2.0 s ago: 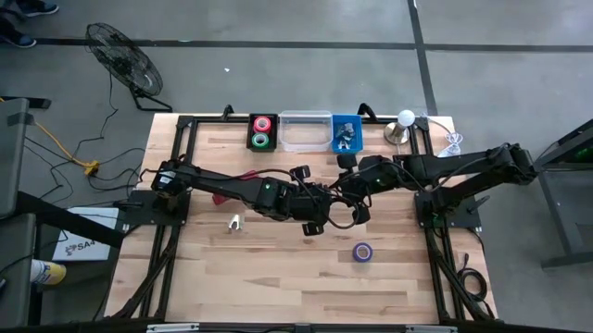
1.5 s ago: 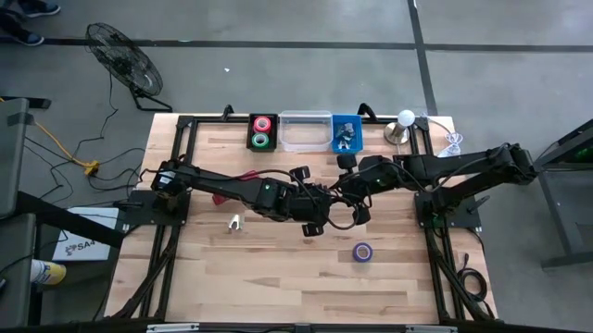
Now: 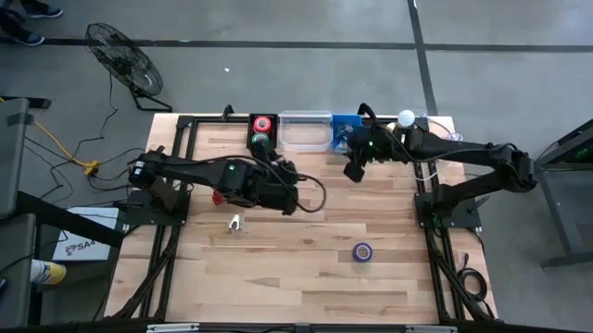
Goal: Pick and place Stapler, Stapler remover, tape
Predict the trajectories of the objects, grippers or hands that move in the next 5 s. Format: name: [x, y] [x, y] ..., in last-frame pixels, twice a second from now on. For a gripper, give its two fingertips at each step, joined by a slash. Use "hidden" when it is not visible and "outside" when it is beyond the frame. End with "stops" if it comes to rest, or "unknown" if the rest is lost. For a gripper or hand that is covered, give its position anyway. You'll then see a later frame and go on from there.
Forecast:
robot's left gripper: [282, 153]/[287, 167] [263, 139]/[268, 154] [254, 123]/[261, 137] [251, 122]/[258, 136] [248, 148]/[253, 161] [236, 186]/[247, 193] [228, 204]/[242, 209] [227, 211]/[245, 215] [230, 223]/[247, 226] [229, 228]/[243, 230] [233, 229]/[239, 230]
robot's right gripper: [343, 155]/[345, 150] [348, 136]/[351, 134] [346, 136]/[351, 134] [344, 140]/[353, 136] [345, 133]/[354, 129] [348, 130]/[355, 124] [349, 134]/[356, 127] stops

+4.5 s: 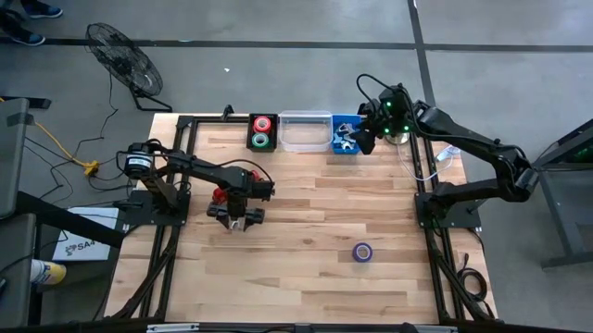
white staple remover: [234, 222] [234, 223] hidden hidden [328, 151] [330, 151] [332, 152] [333, 152] [330, 149] [335, 142] [339, 138]
robot's left gripper: [229, 228]/[243, 230] [233, 229]/[239, 230] [256, 214]/[260, 216] [295, 177]/[298, 181] [320, 150]/[322, 156] [326, 150]/[328, 156] [329, 151]/[331, 157] [331, 151]/[333, 157] [328, 148]/[333, 161] [305, 141]/[311, 154] [281, 143]/[288, 155]
robot's right gripper: [349, 136]/[355, 128] [349, 136]/[355, 128] [347, 142]/[350, 133] [343, 148]/[343, 139] [332, 148]/[329, 136] [327, 159]/[323, 146] [327, 158]/[323, 149] [326, 156]/[324, 151] [325, 152]/[323, 147] [329, 139]/[329, 135] [339, 126]/[341, 123]

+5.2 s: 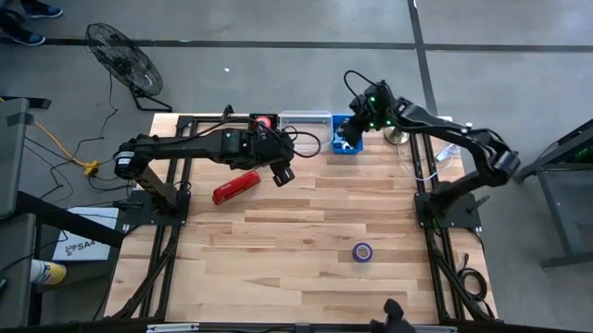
robot's left gripper: [281, 143]/[287, 155] [280, 143]/[288, 155] [281, 143]/[288, 155] [280, 145]/[287, 157] [260, 147]/[268, 158] [259, 146]/[265, 158] [261, 150]/[266, 162] stops
robot's right gripper: [341, 126]/[343, 123] [343, 130]/[345, 128] [345, 129]/[349, 126] [342, 133]/[349, 128] [354, 134]/[360, 128] [373, 171]/[381, 166] [378, 199]/[388, 195] [373, 228]/[384, 222] [369, 249]/[380, 243] [366, 249]/[377, 243] [365, 254]/[376, 250]

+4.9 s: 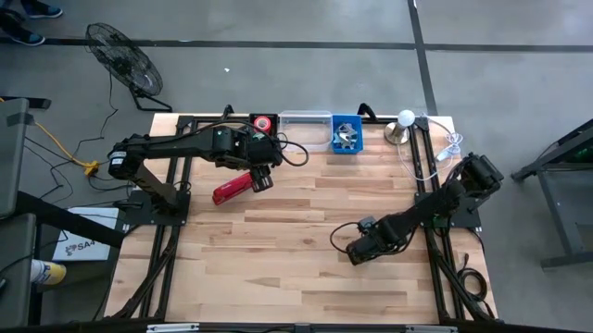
blue tape roll: hidden hidden [351, 218] [352, 205] [353, 184] [354, 162] [351, 161] [342, 157] [342, 157] [341, 158] [330, 151]
robot's left gripper: [261, 151]/[266, 164] [261, 151]/[266, 164] [263, 152]/[268, 164] [291, 160]/[295, 173] [328, 151]/[331, 164] [339, 155]/[342, 167] [347, 157]/[350, 168] [348, 160]/[350, 172] [348, 167]/[349, 169] [348, 167]/[349, 169] [339, 154]/[340, 156]
robot's right gripper: [365, 254]/[376, 249] [370, 253]/[375, 251] [359, 232]/[361, 232] [353, 194]/[355, 193] [355, 166]/[356, 164] [349, 155]/[349, 153] [345, 155]/[345, 153] [337, 150]/[337, 148] [337, 148]/[337, 146] [337, 151]/[338, 140] [352, 155]/[354, 141]

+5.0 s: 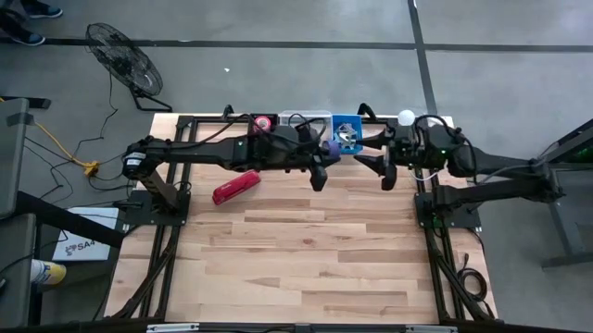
blue tape roll: [330, 151] [303, 134] [284, 126] [271, 124] stops
robot's left gripper: [339, 154]/[340, 156] [311, 137]/[312, 139] [293, 129]/[295, 130] [276, 123]/[277, 123] [271, 120]/[272, 120] [274, 126]/[275, 126] [275, 124]/[277, 124] [275, 125]/[278, 124] stops
robot's right gripper: [352, 155]/[354, 141] [367, 151]/[370, 139] [371, 136]/[378, 125] [374, 133]/[383, 124] [377, 128]/[387, 120] stops

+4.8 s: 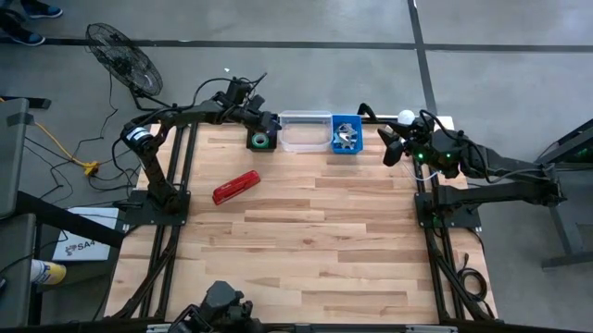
robot's left gripper: [277, 129]/[282, 129] [275, 129]/[281, 128] [269, 122]/[275, 121] [280, 123]/[285, 122] [276, 127]/[283, 127] [278, 127]/[285, 127] [269, 127]/[274, 134] [268, 126]/[271, 138] [269, 131]/[272, 142] [268, 133]/[269, 134] [259, 124]/[259, 124]

